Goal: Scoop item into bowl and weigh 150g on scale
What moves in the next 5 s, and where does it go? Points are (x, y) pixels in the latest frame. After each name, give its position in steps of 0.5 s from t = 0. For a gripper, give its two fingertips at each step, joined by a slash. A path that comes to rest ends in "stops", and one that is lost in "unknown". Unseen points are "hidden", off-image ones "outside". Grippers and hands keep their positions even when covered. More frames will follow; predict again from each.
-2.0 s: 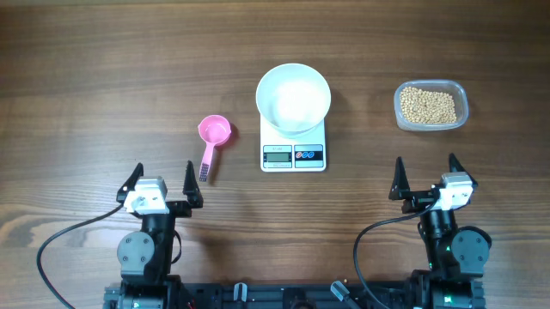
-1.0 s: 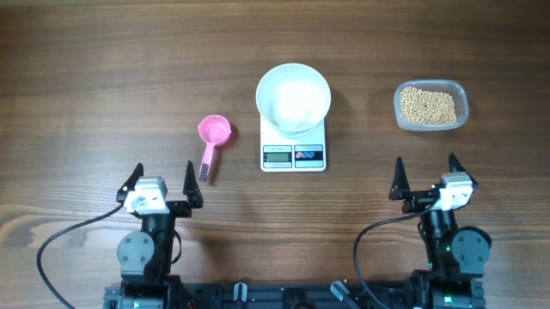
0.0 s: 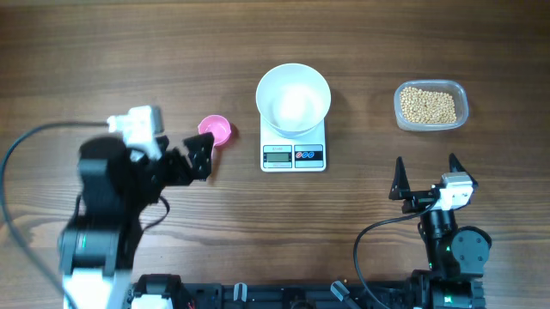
pink measuring scoop: (213, 137) (213, 137) (213, 137) (213, 136) (213, 133) (214, 125) (247, 119) (258, 78) (285, 77) (296, 93) (304, 98)
robot's left gripper: (168, 139)/(211, 137) (171, 170)/(204, 151) (198, 158)/(218, 148) (203, 155)/(217, 148) (209, 155)/(217, 151) (221, 148)/(221, 148) (252, 136)/(252, 136) (266, 104)/(266, 104) (318, 88)/(318, 88) (323, 105)/(323, 105) (330, 109)/(330, 109)
robot's right gripper: (400, 159)/(448, 155) (400, 159)/(448, 155) (400, 159)/(448, 155) (400, 159)/(448, 155) (400, 159)/(448, 155) (400, 159)/(448, 155) (399, 159)/(448, 155) (408, 166)/(402, 155) (361, 114)/(352, 128) (341, 122)/(335, 135) (340, 120)/(336, 130)

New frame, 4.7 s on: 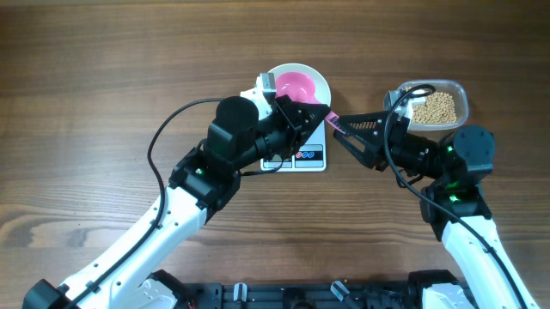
pink measuring scoop: (302, 98) (306, 99) (308, 100) (308, 100) (308, 100) (312, 94) (372, 84) (453, 74) (430, 84) (401, 116) (433, 103)
robot's left gripper: (328, 110)/(328, 109) (333, 111)/(333, 110) (333, 112)/(333, 112) (333, 112)/(333, 112) (333, 112)/(333, 112) (332, 113)/(334, 109) (316, 130)/(341, 114) (242, 148)/(283, 141) (256, 146)/(289, 142) (260, 156)/(292, 154) (292, 149)/(292, 149)
robot's right gripper: (341, 121)/(336, 132) (340, 120)/(337, 129) (340, 119)/(338, 125) (339, 123)/(337, 128) (339, 124)/(337, 127) (338, 125)/(338, 125) (353, 110)/(353, 111) (453, 101)/(454, 102) (418, 108)/(418, 108) (419, 129)/(420, 129) (440, 123)/(441, 123)

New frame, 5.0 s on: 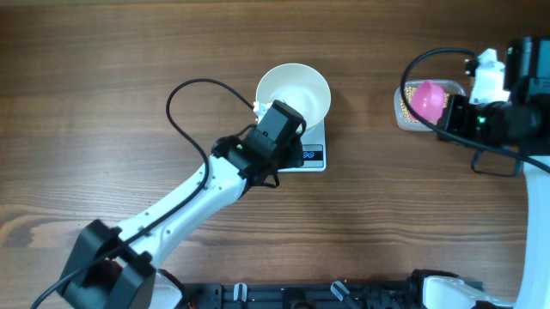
pink measuring scoop: (433, 103) (452, 89) (470, 74) stops
robot's left gripper: (292, 149)/(292, 149) (244, 127)/(244, 127) (262, 156)/(262, 156) (293, 147)/(293, 147) (307, 145)/(307, 145) (303, 149)/(304, 149) (300, 154)/(300, 154) (301, 162)/(301, 162) (300, 156)/(300, 156) stops
robot's right gripper: (440, 123)/(441, 123) (482, 101)/(483, 101) (477, 95)/(478, 95) (476, 96)/(476, 96) stops

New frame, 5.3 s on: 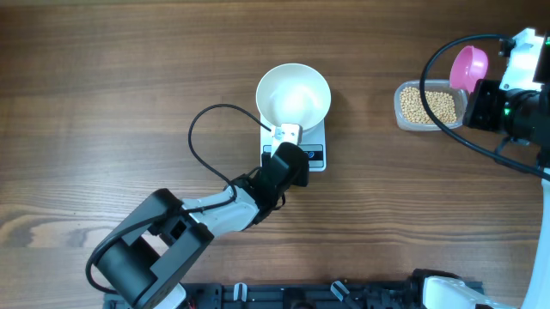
pink measuring scoop: (470, 75) (470, 75) (470, 75) (470, 75) (470, 75) (470, 75) (469, 77) (468, 77) (461, 71) (453, 67) (439, 66)
robot's left gripper: (300, 152)/(300, 152) (299, 153)/(299, 153) (299, 153)/(299, 153) (299, 154)/(299, 154) (298, 155)/(298, 155) (298, 155)/(298, 155) (298, 130)/(298, 130) (267, 126)/(268, 126) (277, 126)/(277, 126) (283, 128)/(283, 128) (293, 156)/(293, 156)
robot's right gripper: (475, 99)/(476, 99) (475, 99)/(476, 99) (475, 99)/(476, 99) (475, 99)/(476, 99) (475, 99)/(476, 99) (475, 99)/(476, 99) (475, 101)/(475, 101) (474, 105)/(474, 105) (472, 95)/(472, 95) (459, 79)/(459, 79) (446, 81)/(447, 81)

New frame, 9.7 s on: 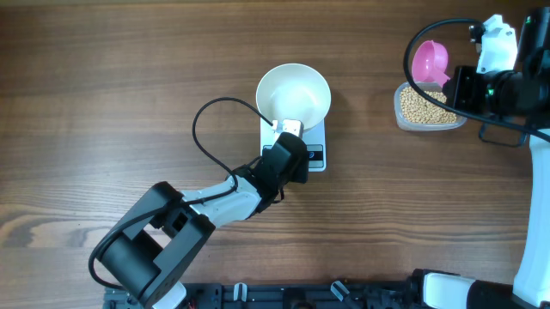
pink measuring scoop: (433, 67) (433, 68) (432, 69) (425, 78) (427, 62) (435, 37) (442, 31) (439, 12) (416, 24) (401, 38) (403, 53)
robot's left gripper: (299, 154)/(299, 154) (298, 156)/(298, 156) (298, 156)/(298, 156) (200, 114)/(207, 114) (127, 185)/(176, 172) (127, 211)/(176, 199) (127, 211)/(176, 199) (127, 211)/(176, 199) (127, 211)/(176, 199) (123, 206)/(173, 192) (133, 123)/(181, 125)
robot's right gripper: (445, 88)/(446, 88) (445, 88)/(446, 88) (445, 90)/(445, 90) (444, 99)/(444, 99) (435, 93)/(435, 93) (451, 64)/(452, 64) (454, 55)/(455, 55) (455, 33)/(456, 33) (430, 27)/(430, 27) (417, 58)/(417, 58) (418, 63)/(419, 63)

